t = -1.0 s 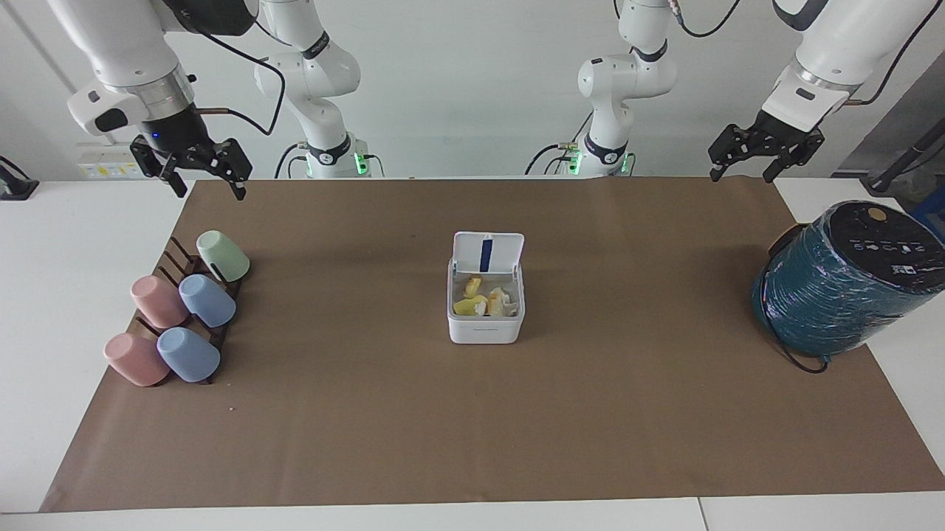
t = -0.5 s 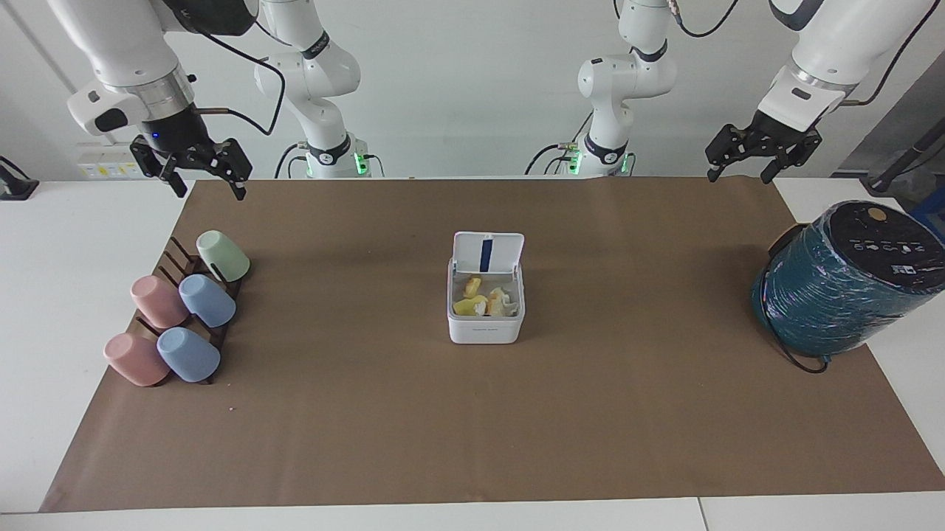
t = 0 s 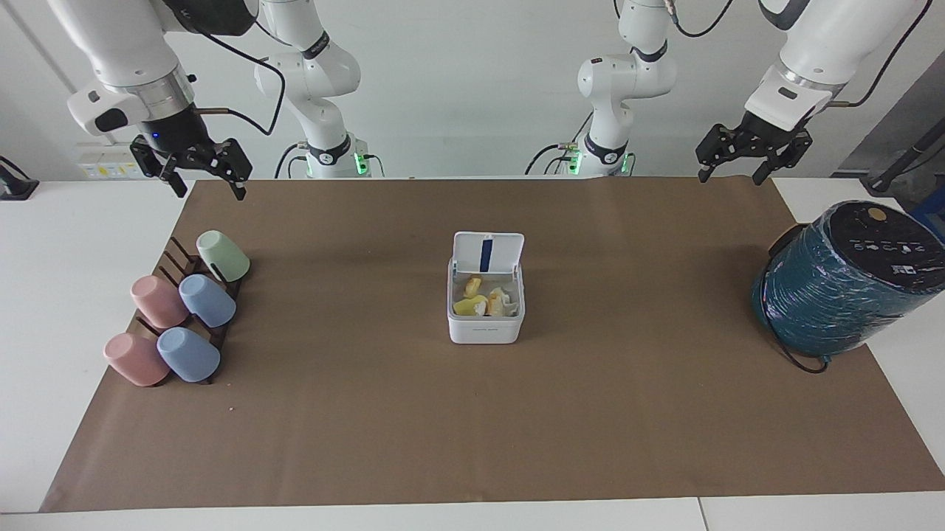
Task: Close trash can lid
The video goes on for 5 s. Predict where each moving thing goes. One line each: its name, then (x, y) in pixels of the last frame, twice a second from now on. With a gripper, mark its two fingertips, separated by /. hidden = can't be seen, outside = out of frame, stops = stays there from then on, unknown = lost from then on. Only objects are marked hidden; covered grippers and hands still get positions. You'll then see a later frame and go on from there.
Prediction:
white trash can lid: (487, 252) (487, 252) (487, 252) (487, 252) (487, 254) (487, 265) (487, 279) (486, 285) stops
robot's left gripper: (705, 179)/(756, 180) (689, 198)/(722, 200) (609, 214)/(610, 214) (526, 205)/(527, 205) (486, 227)/(487, 228) (481, 257)/(482, 257) (484, 299)/(485, 299) (483, 306)/(483, 306) (503, 273)/(510, 274) (568, 251)/(613, 253) (654, 230)/(706, 234)

